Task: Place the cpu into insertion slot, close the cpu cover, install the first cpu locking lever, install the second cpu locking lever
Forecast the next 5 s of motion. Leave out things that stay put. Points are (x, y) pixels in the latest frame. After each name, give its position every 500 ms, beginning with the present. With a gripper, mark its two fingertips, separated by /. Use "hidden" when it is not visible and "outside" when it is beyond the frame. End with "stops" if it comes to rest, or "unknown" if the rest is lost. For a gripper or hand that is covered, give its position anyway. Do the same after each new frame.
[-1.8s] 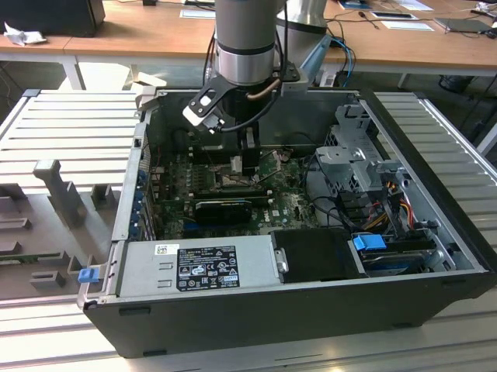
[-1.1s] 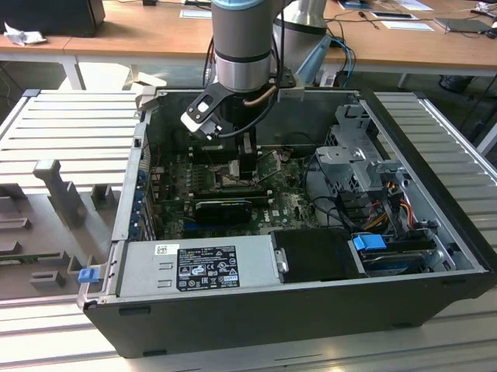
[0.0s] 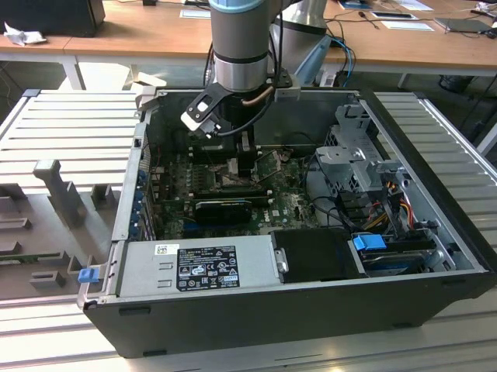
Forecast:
silver CPU chip: (240, 166) (239, 167) (238, 167) (236, 169) (235, 171) (234, 173) stops
gripper: (244, 176)/(242, 160) (243, 177)/(241, 162) (242, 178)/(240, 162) (239, 179)/(238, 163) (238, 182)/(237, 166) (237, 184)/(236, 168) stops

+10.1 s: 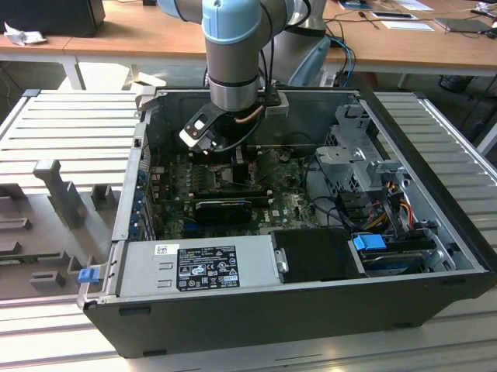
gripper: (239, 187)/(236, 169) (239, 185)/(236, 167) (238, 182)/(236, 168) (237, 175)/(237, 174) (237, 174)/(237, 174) (237, 172)/(237, 172) (237, 171)/(237, 171) (240, 171)/(240, 170) stops

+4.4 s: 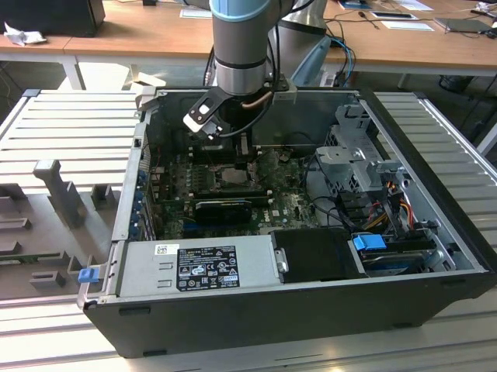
gripper: (241, 169)/(241, 169) (241, 168)/(241, 167) (243, 167)/(243, 167) (243, 163)/(243, 163) (244, 159)/(244, 159) (244, 158)/(244, 157) (244, 157)/(244, 157) (244, 156)/(244, 155) (246, 154)/(246, 154) stops

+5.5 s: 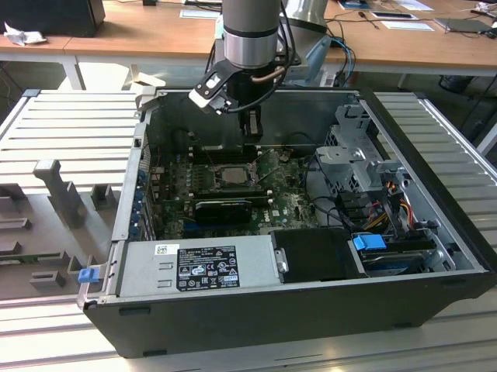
gripper: (249, 153)/(249, 153) (251, 150)/(251, 150) (255, 149)/(255, 149) (257, 148)/(257, 148) (263, 148)/(263, 148) (269, 148)/(269, 148) (274, 148)/(274, 148) (279, 148)/(279, 147) stops

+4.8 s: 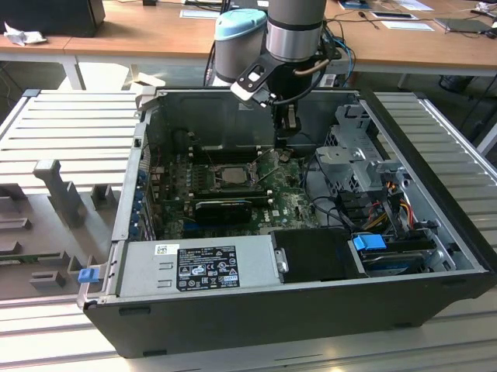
gripper: (280, 148)/(280, 148) (282, 148)/(282, 148) (283, 148)/(283, 148) (285, 152)/(285, 152) (287, 155)/(287, 155) (290, 158)/(290, 158) (293, 161)/(293, 161) (291, 162)/(291, 162) (286, 162)/(286, 162) (282, 162)/(282, 162) (280, 162)/(280, 162)

